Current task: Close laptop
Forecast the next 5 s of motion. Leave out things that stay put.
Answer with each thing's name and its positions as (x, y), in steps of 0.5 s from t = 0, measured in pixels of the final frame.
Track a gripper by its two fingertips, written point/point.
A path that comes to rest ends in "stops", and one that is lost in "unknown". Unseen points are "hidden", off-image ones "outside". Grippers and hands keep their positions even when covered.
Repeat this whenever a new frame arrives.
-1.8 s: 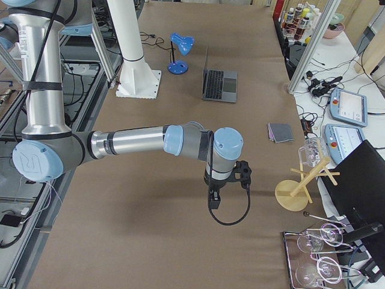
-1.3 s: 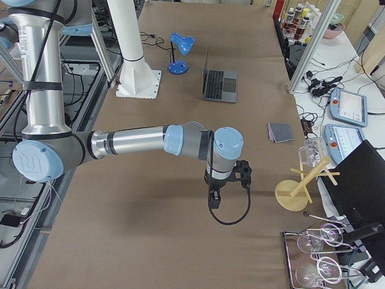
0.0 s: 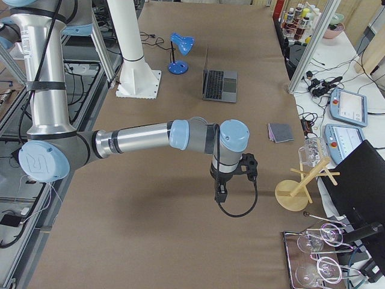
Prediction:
robot's left gripper: outside outside (235, 6)/(237, 10) (225, 22)/(227, 25) (211, 37)/(211, 37) (197, 48)/(197, 48) (193, 51)/(193, 51) (195, 54)/(195, 54) (200, 57)/(200, 57) (207, 58)/(207, 58) (221, 67)/(221, 67)
robot's right gripper: (216, 175)/(218, 197) (230, 147)/(234, 167) (236, 113)/(239, 130) (222, 85)/(220, 100) (195, 81)/(194, 86) (180, 81)/(180, 81) (177, 73)/(177, 73) (191, 70)/(191, 70) (202, 65)/(202, 65) (213, 66)/(213, 66) (219, 70)/(219, 70)

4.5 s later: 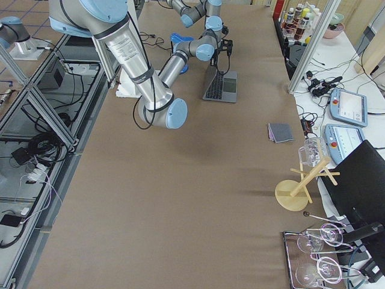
robot's left gripper: (207, 59)/(207, 59) (222, 68)/(222, 68) (226, 73)/(226, 73) (228, 75)/(228, 75) (229, 76)/(229, 76) (229, 76)/(229, 76) (229, 76)/(229, 76) (231, 71)/(231, 71) (236, 47)/(239, 49) (232, 19)/(234, 24) (226, 5)/(227, 11)
robot's right gripper: (213, 66)/(213, 66) (220, 70)/(220, 70) (227, 82)/(227, 82) (228, 84)/(228, 84) (229, 82)/(229, 82) (230, 80)/(230, 80) (232, 78)/(232, 78) (236, 76)/(236, 77) (244, 84)/(243, 95) (236, 123)/(238, 140) (228, 172)/(235, 191)

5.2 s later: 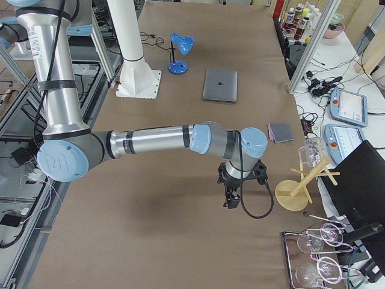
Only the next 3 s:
robot's left gripper: (224, 0)/(223, 6) outside/(217, 0) outside stops
robot's right gripper: (220, 183)/(226, 204) (199, 182)/(201, 205) (201, 175)/(201, 199) (210, 178)/(212, 201) (214, 183)/(217, 205) stops

